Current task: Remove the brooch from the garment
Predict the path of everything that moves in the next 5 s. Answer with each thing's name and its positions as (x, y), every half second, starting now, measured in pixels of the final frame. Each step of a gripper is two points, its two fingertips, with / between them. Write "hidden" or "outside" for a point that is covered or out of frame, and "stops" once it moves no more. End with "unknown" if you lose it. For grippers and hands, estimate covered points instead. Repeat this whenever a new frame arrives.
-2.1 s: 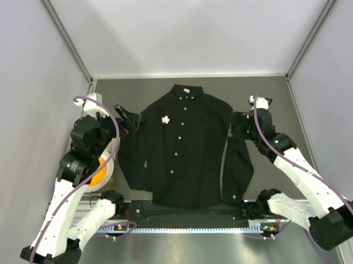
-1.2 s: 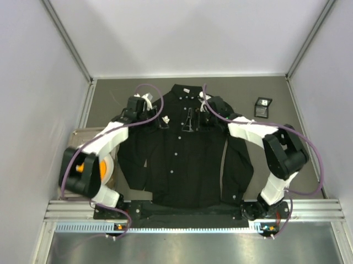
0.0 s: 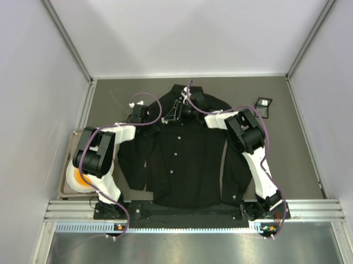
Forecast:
robot's left gripper: (158, 130)/(159, 130) (158, 131)/(160, 130) (157, 125)/(162, 122) (158, 119)/(163, 117) (163, 117)/(168, 116) (163, 117)/(169, 117) (164, 120)/(171, 120) (164, 120)/(168, 120) (164, 119)/(167, 119) (163, 118)/(164, 118) (163, 118)/(163, 118)
robot's right gripper: (164, 119)/(168, 121) (161, 119)/(166, 120) (159, 114)/(163, 116) (159, 111)/(164, 113) (171, 114)/(175, 117) (189, 109)/(193, 112) (183, 113)/(188, 115) (176, 117)/(181, 120) (170, 118)/(174, 120) (167, 120)/(169, 121) (168, 119)/(169, 120)

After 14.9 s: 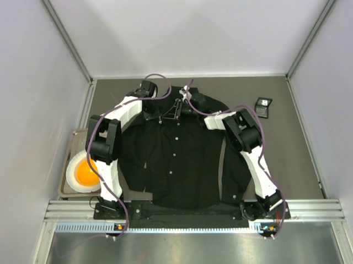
white flower-shaped brooch: (161, 120) (161, 122) (163, 121) (163, 120) (163, 121) (163, 121) (163, 122) (163, 122) (158, 119) (152, 110) (163, 116)
robot's left gripper: (159, 121)/(159, 121) (159, 123)/(162, 122) (163, 119)/(169, 117) (166, 116)/(172, 113) (149, 116)/(158, 111) (146, 130)/(155, 126) (151, 139)/(158, 135) (152, 139)/(158, 134) (152, 144)/(157, 141) (147, 145)/(153, 142) (148, 130)/(156, 125)
robot's right gripper: (162, 117)/(164, 118) (165, 123)/(167, 123) (166, 122)/(168, 122) (166, 121)/(168, 121) (163, 123)/(166, 123) (159, 116)/(162, 115) (159, 120)/(162, 119) (161, 121)/(161, 121) (158, 119)/(158, 119) (152, 113)/(152, 113) (158, 113)/(158, 113)

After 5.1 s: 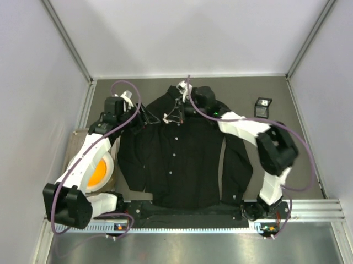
white flower-shaped brooch: (166, 118) (182, 142) (180, 139) (181, 137) (181, 137) (175, 134) (171, 134) (169, 133) (168, 133) stops
robot's left gripper: (151, 127)/(159, 121) (165, 133)/(169, 125) (173, 144)/(178, 137) (176, 142)/(179, 139) (179, 141)/(179, 141) (171, 132)/(171, 132) (167, 137)/(167, 137) (165, 137)/(165, 137) stops
robot's right gripper: (167, 118)/(167, 118) (183, 145)/(183, 145) (181, 139)/(181, 139) (180, 139)/(180, 139) (180, 142)/(181, 140) (184, 155)/(196, 139) (180, 145)/(190, 138) (172, 142)/(177, 137) (169, 138)/(172, 135) (167, 136)/(170, 134) (166, 134)/(167, 133)

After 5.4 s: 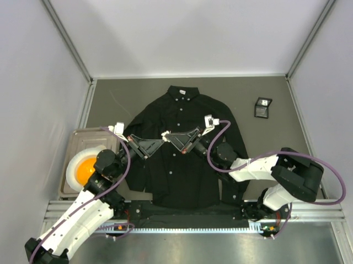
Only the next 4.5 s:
white flower-shaped brooch: (166, 136) (166, 137) (165, 137) (166, 136) (170, 137) (173, 151) (173, 155) (173, 154) (175, 151) (176, 148)
robot's left gripper: (163, 140)/(163, 140) (163, 142)/(163, 142) (163, 141)/(163, 141) (162, 141)/(162, 141) (160, 144)/(164, 144) (168, 149)/(172, 151) (170, 152)/(173, 154) (171, 153)/(172, 154) (172, 150)/(172, 150) (174, 147)/(174, 147)
robot's right gripper: (166, 134)/(166, 134) (177, 130)/(180, 129) (169, 142)/(170, 140) (166, 141)/(167, 140) (173, 138)/(173, 138) (175, 154)/(175, 154) (176, 157)/(176, 157) (176, 156)/(176, 156) (179, 156)/(178, 154) (181, 154)/(179, 152)

